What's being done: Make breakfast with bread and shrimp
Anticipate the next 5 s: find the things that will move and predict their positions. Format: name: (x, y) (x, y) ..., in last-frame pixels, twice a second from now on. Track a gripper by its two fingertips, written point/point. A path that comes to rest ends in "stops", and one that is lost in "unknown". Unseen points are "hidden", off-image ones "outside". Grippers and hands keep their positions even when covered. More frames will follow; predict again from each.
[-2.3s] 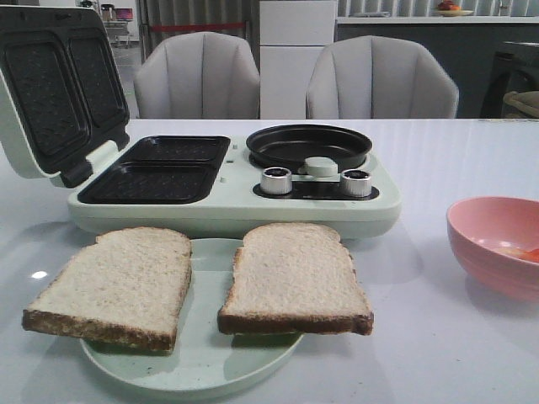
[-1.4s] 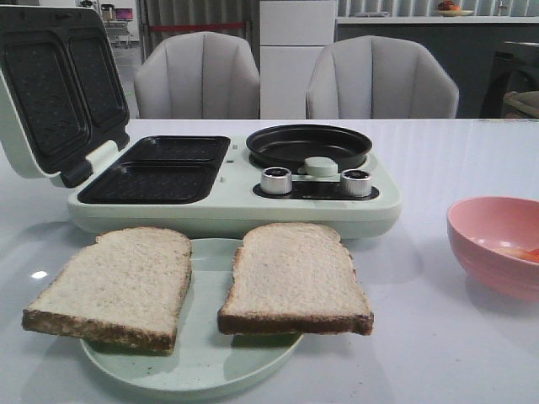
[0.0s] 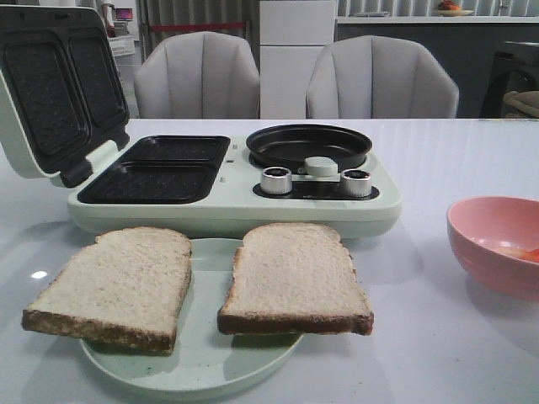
bread slice: (115, 288) (115, 288) (115, 288) (115, 288) (115, 288) (115, 288) (116, 272) (143, 171) (170, 70) (183, 68) (186, 120)
robot's left gripper: outside outside outside outside (48, 252)/(30, 330) (78, 267)/(61, 335) (66, 273)/(61, 303) (40, 125)/(42, 149) outside (140, 16)/(144, 31) (138, 76)/(145, 101)

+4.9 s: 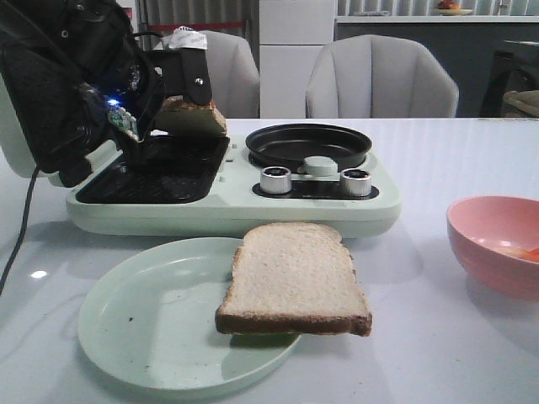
bread slice: (185, 117) (189, 132) (186, 144) stops
bread slice: (294, 279) (294, 279) (294, 279) (294, 279) (294, 279) (294, 279) (294, 279) (293, 280) (275, 270) (224, 213) (172, 157)
robot's left gripper: (140, 79)/(145, 97) (132, 65)/(143, 104) (61, 38)/(77, 86) (20, 43)/(63, 91) outside outside stops
robot's right gripper: outside outside outside outside outside outside (372, 252)/(425, 284) (318, 292)/(365, 319) (315, 285)/(338, 300) (295, 127)/(316, 144) (195, 94)/(214, 109)

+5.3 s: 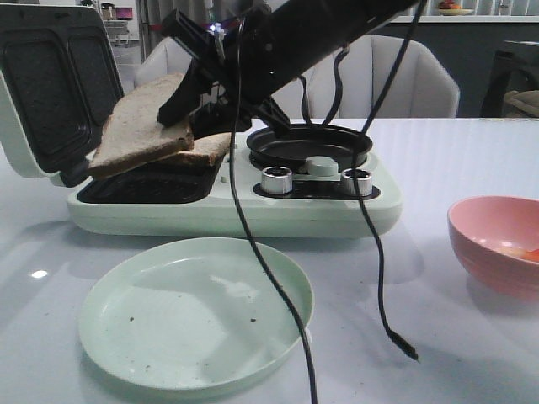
bread slice: (145, 126) (138, 160) (135, 174) (135, 174) (135, 174) (135, 174) (135, 174) (135, 174) (134, 176) (133, 181) (132, 182)
mint green sandwich maker lid: (57, 91) (57, 91) (57, 91) (57, 91) (57, 91) (57, 91) (57, 91) (66, 89) (91, 101) (142, 135) (153, 142)
robot's left gripper: outside outside outside outside outside outside outside outside (18, 27)/(26, 22) outside outside
robot's right gripper: (168, 123)/(187, 137) (165, 111)/(202, 139) (244, 8)/(293, 23) (470, 45)/(532, 43) outside stops

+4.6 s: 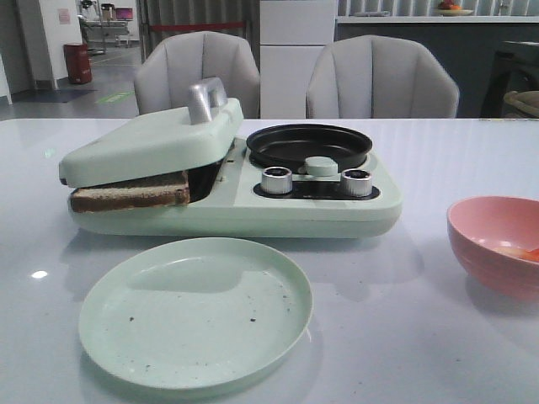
pink bowl: (512, 247) (512, 247) (512, 247) (512, 247) (511, 244) (499, 191) (450, 91) (354, 30) (303, 50) (308, 78) (383, 105)
orange shrimp: (522, 255) (522, 255) (522, 255) (522, 255) (521, 253) (511, 201) (497, 125) hidden (288, 113) (283, 149) (284, 151)
robot's right gripper: outside outside outside outside outside outside (507, 29)/(527, 24) outside outside (306, 49)/(309, 31) outside

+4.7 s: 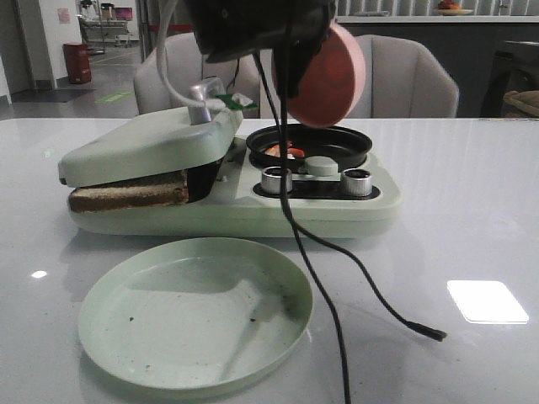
pink bowl: (318, 74) (428, 128) (537, 181) (526, 229) (523, 241) (523, 243) stops
robot's right gripper: (318, 19)/(321, 0) outside outside outside outside outside outside stops

